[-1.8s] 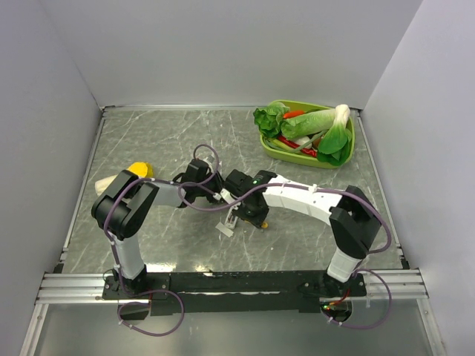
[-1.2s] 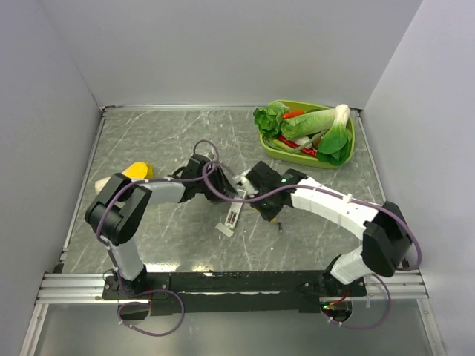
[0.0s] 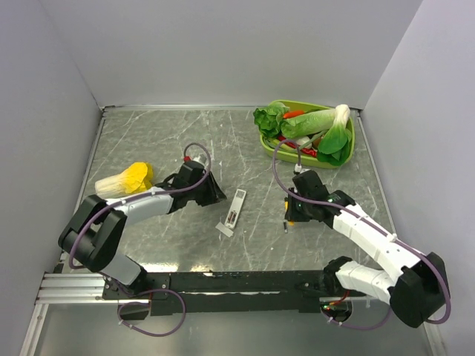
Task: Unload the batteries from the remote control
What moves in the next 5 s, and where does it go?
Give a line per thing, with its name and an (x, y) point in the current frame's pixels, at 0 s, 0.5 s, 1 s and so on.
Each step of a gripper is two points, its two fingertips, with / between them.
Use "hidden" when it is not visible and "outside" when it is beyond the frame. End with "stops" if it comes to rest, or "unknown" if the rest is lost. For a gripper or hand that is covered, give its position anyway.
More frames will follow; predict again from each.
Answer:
white remote control: (235, 208) (240, 209) (247, 211) (247, 211) (246, 211) (247, 211) (250, 209) stops
yellow-handled screwdriver: (287, 207) (284, 205) (284, 203) (267, 219) (249, 244) (254, 241) (265, 230) (271, 219) (266, 210) (259, 208) (255, 206)
small black battery: (232, 217) (237, 218) (247, 220) (248, 221) (248, 221) (252, 218) (258, 207) (260, 201) stops
robot's left gripper: (220, 199)/(226, 197) (225, 213)/(227, 212) (241, 218)/(246, 217) (242, 194)/(252, 191) (242, 180)/(251, 177) (242, 189)/(250, 187) (236, 200)/(242, 199) (241, 213)/(247, 211) (247, 190)/(255, 188) (252, 199)/(257, 197) (255, 199)/(255, 198)
robot's right gripper: (287, 217)/(290, 217) (284, 214)/(287, 214) (283, 213)/(287, 212) (263, 228)/(266, 228) (249, 259)/(251, 259) (255, 251)/(258, 251) (265, 238)/(268, 238) (277, 229)/(280, 228) (266, 221)/(269, 220) (257, 216)/(259, 214) (253, 208)/(263, 201)

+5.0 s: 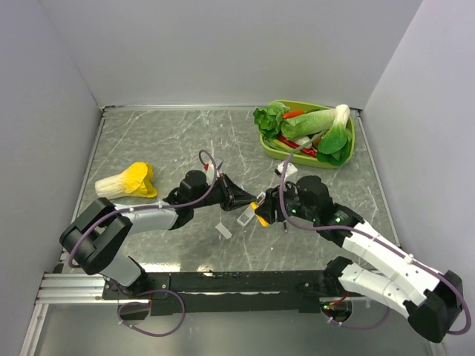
yellow-handled screwdriver: (255, 208) (255, 195) (263, 194) (273, 198) (272, 206) (272, 205) (271, 201) (271, 201) (271, 201) (271, 202) (272, 207)
robot's left gripper: (255, 199)/(256, 199) (255, 189)/(255, 188) (248, 196)/(255, 185) (236, 183)/(242, 179) (245, 196)/(250, 193) (250, 194)/(255, 192) (252, 196)/(256, 194) (254, 197)/(258, 195) stops
robot's right gripper: (255, 210)/(264, 204) (254, 203)/(260, 199) (269, 198)/(271, 196) (279, 206)/(281, 204) (276, 212)/(279, 210) (276, 209)/(278, 207) (275, 205)/(277, 203) (275, 205)/(277, 204) (275, 205)/(277, 204) (274, 206)/(277, 205) (275, 211)/(277, 210)

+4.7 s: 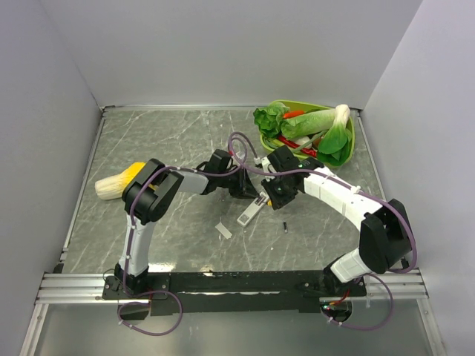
yellow-handled screwdriver: (271, 202) (273, 209) (273, 208) (273, 211) (271, 208) (274, 205) (279, 205) (283, 202) (289, 196) stops
robot's left gripper: (257, 197)/(259, 196) (256, 198)/(258, 197) (256, 198)/(258, 197) (256, 198)/(258, 197) (257, 198)/(259, 198) (260, 201)/(261, 201) (256, 202)/(259, 201) (245, 202)/(257, 203) (242, 209)/(254, 216) stops
robot's right gripper: (274, 207)/(277, 205) (276, 215)/(278, 213) (275, 213)/(278, 212) (275, 219)/(278, 218) (272, 214)/(274, 212) (275, 208)/(278, 206) (281, 213)/(284, 212) (284, 208)/(287, 207) (288, 202)/(291, 201) stops

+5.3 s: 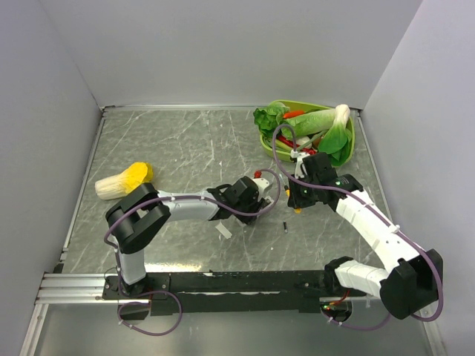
white remote control: (256, 211) (263, 227) (266, 234) (266, 225) (268, 213) (234, 178) (215, 197) stops
yellow-handled screwdriver: (289, 194) (289, 193) (288, 197) (287, 197) (286, 197) (286, 196) (286, 196) (281, 200) (263, 208) (261, 210) (254, 211)
small black battery: (264, 204) (270, 218) hidden hidden hidden (228, 221) (224, 222) stops
robot's left gripper: (248, 213)/(255, 219) (256, 232)/(262, 233) (260, 241)/(264, 237) (260, 238)/(262, 231) (266, 217)/(269, 212) (219, 196)/(228, 194) (211, 203)/(220, 202) (206, 199)/(230, 196) (178, 187)/(202, 178) (179, 192)/(201, 184) (195, 186)/(214, 184)
robot's right gripper: (289, 204)/(292, 203) (290, 202)/(293, 201) (287, 206)/(290, 206) (286, 207)/(289, 206) (286, 206)/(289, 205) (286, 205)/(289, 204) (286, 205)/(289, 204) (281, 210)/(284, 210) (262, 215)/(265, 215) (259, 213)/(266, 211) (256, 198)/(277, 191)

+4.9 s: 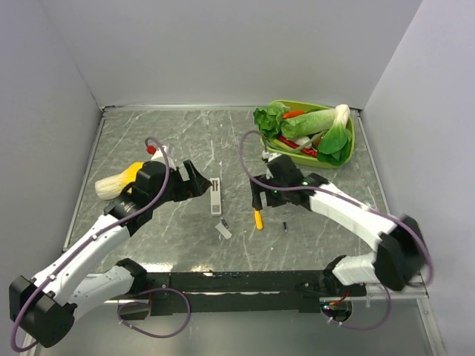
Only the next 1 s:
yellow-handled screwdriver: (257, 211) (248, 213) (247, 213)
robot's left gripper: (188, 187)/(210, 182) (201, 186)/(216, 190) (200, 186)/(216, 192)
robot's right gripper: (253, 205)/(274, 199) (271, 200)/(292, 194) (274, 198)/(296, 193)

